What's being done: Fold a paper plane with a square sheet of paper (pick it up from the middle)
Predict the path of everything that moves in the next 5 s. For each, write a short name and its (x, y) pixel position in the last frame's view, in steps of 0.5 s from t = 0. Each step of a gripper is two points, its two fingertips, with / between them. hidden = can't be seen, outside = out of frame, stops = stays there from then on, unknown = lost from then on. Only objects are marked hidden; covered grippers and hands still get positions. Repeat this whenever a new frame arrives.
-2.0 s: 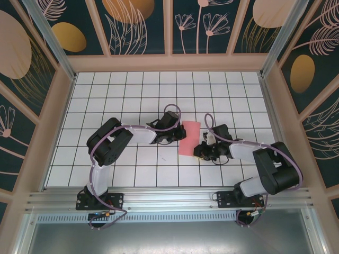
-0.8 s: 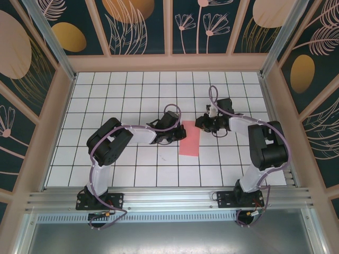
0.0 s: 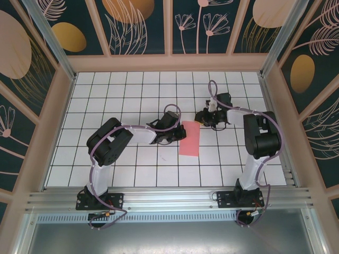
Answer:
robot's left gripper: (184, 135)/(185, 135) (184, 136)/(185, 135) (183, 136)/(184, 136) (168, 131)/(175, 129) (170, 137)/(176, 135) (172, 137)/(178, 135) (173, 138)/(179, 136) (174, 138)/(179, 136) (174, 137)/(180, 135) (177, 138)/(182, 136) (176, 141)/(182, 138)
robot's right gripper: (194, 120)/(196, 121) (195, 123)/(196, 124) (196, 122)/(198, 124) (197, 126)/(202, 128) (197, 136)/(201, 137) (198, 139)/(202, 139) (199, 139)/(202, 139) (196, 137)/(198, 138) (196, 142)/(199, 143) stops

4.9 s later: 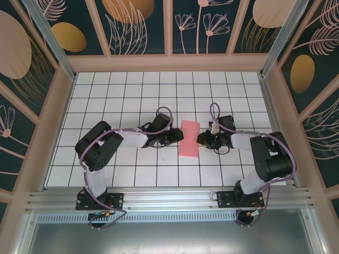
pink folded paper: (189, 139) (189, 139) (189, 139) (189, 139) (189, 139) (190, 139) (190, 139) (192, 138) (184, 140) (181, 141) (181, 141)
robot's left gripper: (177, 139)/(183, 137) (176, 149)/(182, 147) (178, 150)/(183, 147) (178, 151)/(183, 149) (180, 151)/(184, 149) (183, 146)/(188, 143) (181, 140)/(185, 138) (185, 138)/(185, 138) (177, 139)/(177, 139) stops
robot's right gripper: (197, 141)/(199, 143) (197, 141)/(199, 143) (197, 141)/(199, 142) (197, 141)/(199, 143) (197, 141)/(199, 143) (197, 141)/(199, 143) (197, 141)/(200, 143) (197, 138)/(201, 140) (188, 138)/(195, 137) (173, 157)/(181, 148) (172, 155)/(179, 147)

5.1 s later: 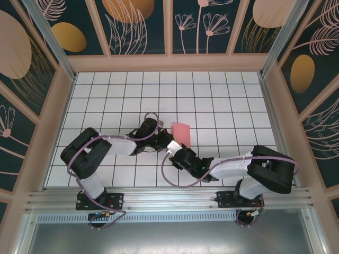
robot's left gripper: (175, 141)/(175, 141) (174, 141)/(175, 140) (163, 135)/(171, 130) (164, 140)/(167, 138) (175, 145)/(177, 145) (165, 140)/(167, 139) (168, 146)/(169, 145) (170, 150)/(171, 150) (171, 149)/(172, 149) stops
robot's right gripper: (173, 154)/(178, 147) (177, 149)/(177, 149) (176, 144)/(176, 144) (183, 141)/(183, 141) (186, 143)/(186, 143) (181, 142)/(181, 142) (178, 143)/(178, 143) (180, 145)/(180, 145) (184, 144)/(184, 144) (188, 142)/(188, 142) (189, 142)/(190, 142)

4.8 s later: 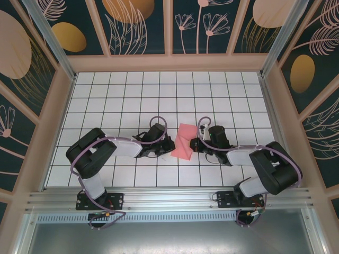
robot's left gripper: (173, 148)/(174, 147) (173, 148)/(174, 147) (173, 147)/(174, 147) (174, 147)/(175, 147) (173, 147)/(175, 147) (172, 141)/(175, 140) (183, 137)/(184, 137) (182, 139)/(184, 138) (180, 141)/(182, 140) (184, 141)/(185, 141) (183, 146)/(183, 145)

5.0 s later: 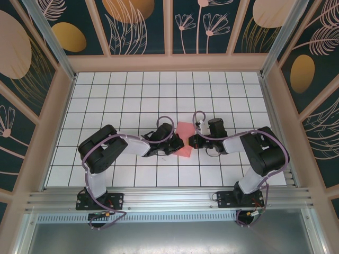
robot's right gripper: (187, 141)/(188, 141) (189, 137)/(192, 137) (187, 143)/(187, 143) (184, 152)/(184, 152) (186, 153)/(186, 153) (186, 154)/(186, 154) (187, 156)/(187, 156) (190, 157)/(190, 157) (186, 149)/(186, 149) (187, 153)/(187, 154) (186, 153)/(186, 153)

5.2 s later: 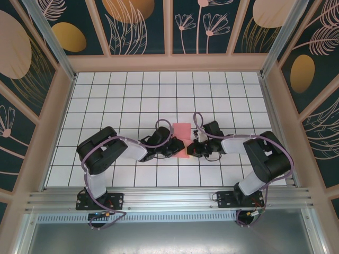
robot's left gripper: (184, 148)/(185, 147) (182, 145)/(183, 144) (176, 140)/(179, 138) (183, 134)/(185, 132) (180, 136)/(183, 134) (174, 138)/(176, 136) (166, 136)/(169, 134) (173, 129)/(175, 127) (177, 138)/(179, 136) stops
robot's right gripper: (186, 153)/(186, 153) (186, 153)/(187, 153) (186, 152)/(186, 152) (186, 152)/(186, 152) (186, 152)/(186, 152) (185, 152)/(185, 152) (185, 152)/(185, 152) (184, 152)/(185, 152) (184, 151)/(185, 151) (191, 141)/(192, 142) (181, 148)/(181, 148)

